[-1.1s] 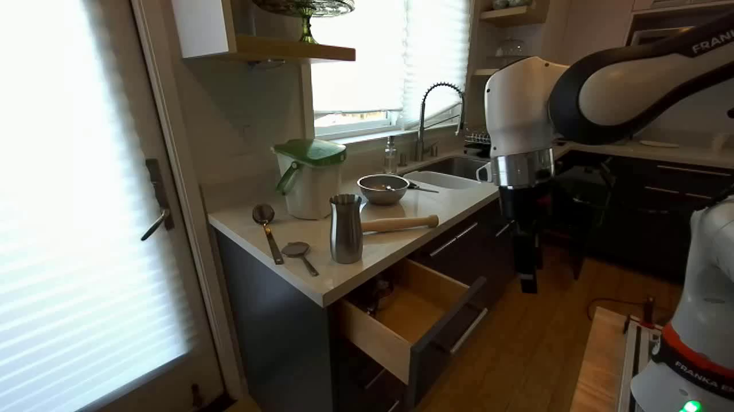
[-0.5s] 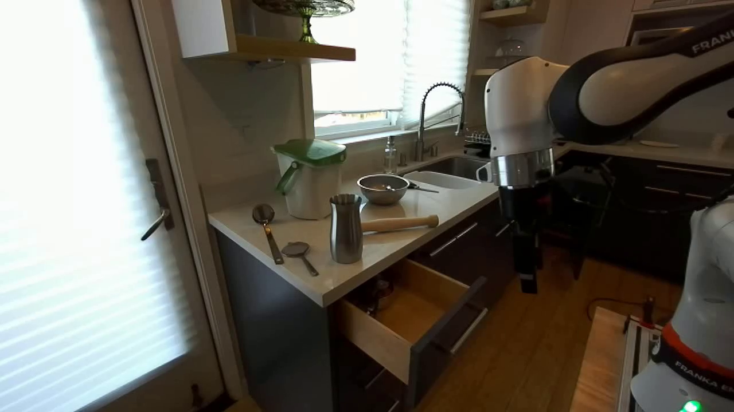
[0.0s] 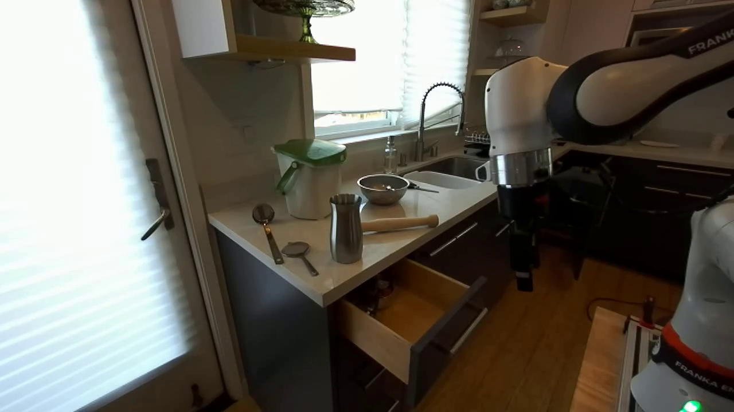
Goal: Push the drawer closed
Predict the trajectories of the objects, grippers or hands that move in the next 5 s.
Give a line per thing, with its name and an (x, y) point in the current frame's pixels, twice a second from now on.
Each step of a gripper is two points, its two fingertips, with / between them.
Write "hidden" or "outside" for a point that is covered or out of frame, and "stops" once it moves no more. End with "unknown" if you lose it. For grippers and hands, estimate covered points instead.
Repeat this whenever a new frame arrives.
wooden drawer with dark front and metal handle: (415, 320) (415, 320) (415, 320) (415, 320) (415, 320) (408, 317) (396, 310) (385, 304) (372, 297) (363, 293) (357, 290)
gripper: (532, 267)/(526, 289) (507, 268)/(495, 285) (499, 285)/(491, 296) (506, 304)/(506, 305) (495, 300)/(495, 300) (480, 296)/(480, 296) (463, 287)/(463, 287) (449, 283)/(449, 283) (429, 276)/(429, 276) (417, 276)/(417, 276) (411, 274)/(411, 274)

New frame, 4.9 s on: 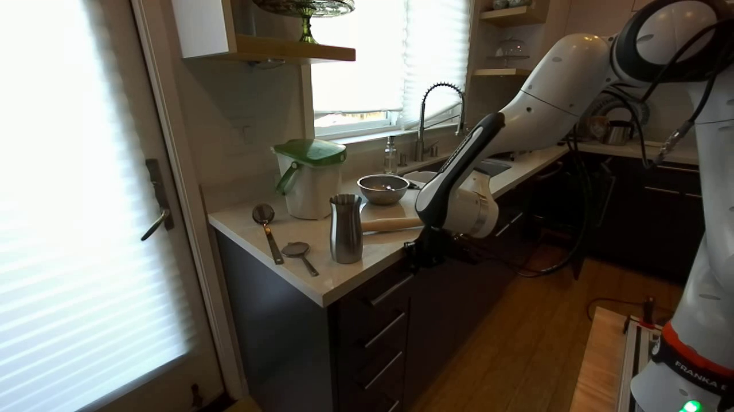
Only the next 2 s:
gripper: (412, 274)/(412, 274) (416, 276)/(415, 276) (436, 277)/(435, 277) (448, 260)/(446, 261) (461, 223)/(448, 230)

